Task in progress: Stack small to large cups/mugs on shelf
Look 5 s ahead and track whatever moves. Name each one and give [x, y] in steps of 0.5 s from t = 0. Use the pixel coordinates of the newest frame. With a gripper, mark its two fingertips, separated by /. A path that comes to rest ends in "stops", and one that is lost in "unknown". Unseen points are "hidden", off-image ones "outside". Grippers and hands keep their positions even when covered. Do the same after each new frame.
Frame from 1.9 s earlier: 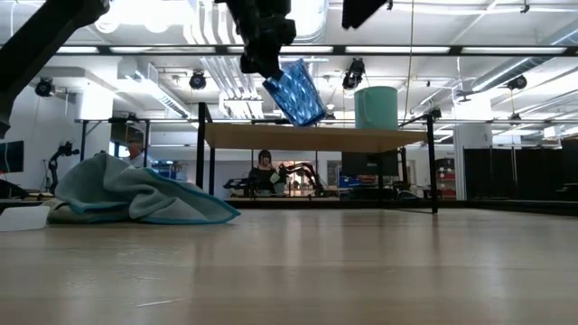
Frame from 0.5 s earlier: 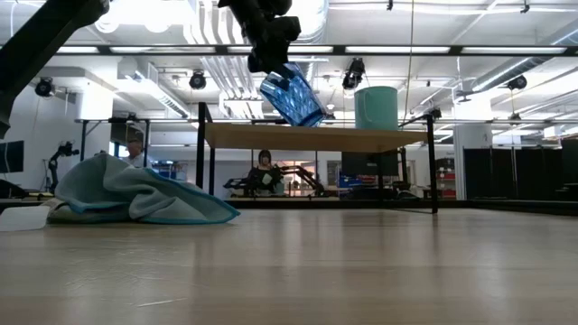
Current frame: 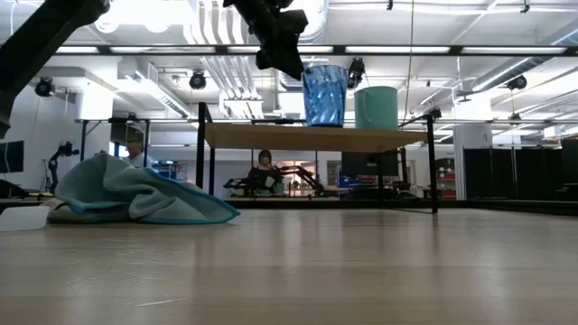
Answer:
tall black tumbler: hidden hidden hidden hidden hidden hidden hidden [464, 78] [384, 51] [303, 23] [272, 29]
robot's left gripper: [299, 74]/[301, 72] [307, 64]/[309, 61] [300, 43]/[301, 38] outside outside outside outside outside outside [222, 39]/[223, 35] [231, 37]/[231, 37]
robot's right gripper: outside outside outside outside outside outside outside [471, 21]/[471, 21] outside outside outside

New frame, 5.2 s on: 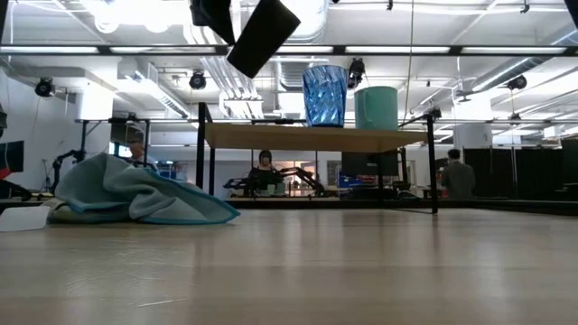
tall black tumbler: [264, 35] [266, 49] [268, 63] [271, 71] [272, 76] [269, 81] [269, 86] stops
robot's left gripper: [231, 41]/[232, 41] [234, 68]/[234, 68] [227, 80]/[227, 80] [234, 87]/[234, 87] [242, 88]/[242, 88] [240, 90]/[240, 90] [234, 115]/[234, 114] [238, 92]/[238, 92] [246, 90]/[246, 89] [244, 104]/[244, 104] [245, 105]/[245, 105]
robot's right gripper: outside [269, 3]/[269, 3] [271, 23]/[271, 23] [272, 31]/[272, 31] [273, 39]/[273, 39] [270, 45]/[270, 45] [269, 46]/[269, 46] [272, 54]/[272, 54] [270, 52]/[270, 52] [263, 46]/[263, 46] [258, 45]/[258, 45]

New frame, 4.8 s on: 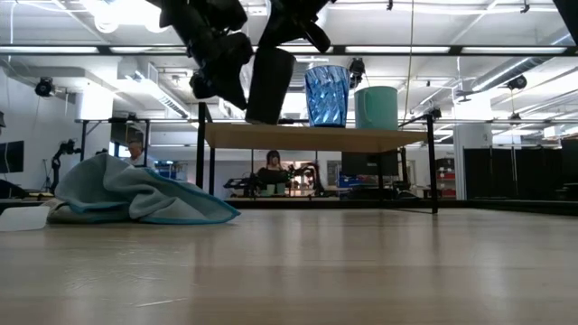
robot's left gripper: [246, 104]/[246, 104] [246, 104]/[246, 104] [244, 104]/[244, 104] [206, 65]/[206, 65] outside outside outside [113, 6]/[113, 6] [132, 15]/[132, 15] [136, 26]/[136, 26] [138, 43]/[138, 43]
robot's right gripper: [262, 47]/[262, 47] [259, 49]/[260, 50] [257, 44]/[260, 48] outside outside outside outside outside outside outside [413, 25]/[413, 25]

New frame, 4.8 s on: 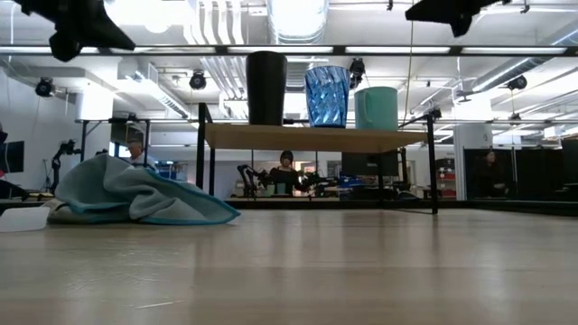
robot's left gripper: [142, 50]/[142, 50] [114, 10]/[114, 10] [140, 57]/[140, 57] [147, 79]/[147, 79] [147, 77]/[147, 77] [148, 83]/[148, 83] [151, 93]/[151, 93] [154, 101]/[154, 101] [155, 108]/[155, 108] stops
robot's right gripper: [403, 18]/[403, 18] [430, 40]/[430, 40] [428, 68]/[428, 68] [429, 78]/[429, 78] [437, 91]/[437, 91] [441, 95]/[441, 95] stops

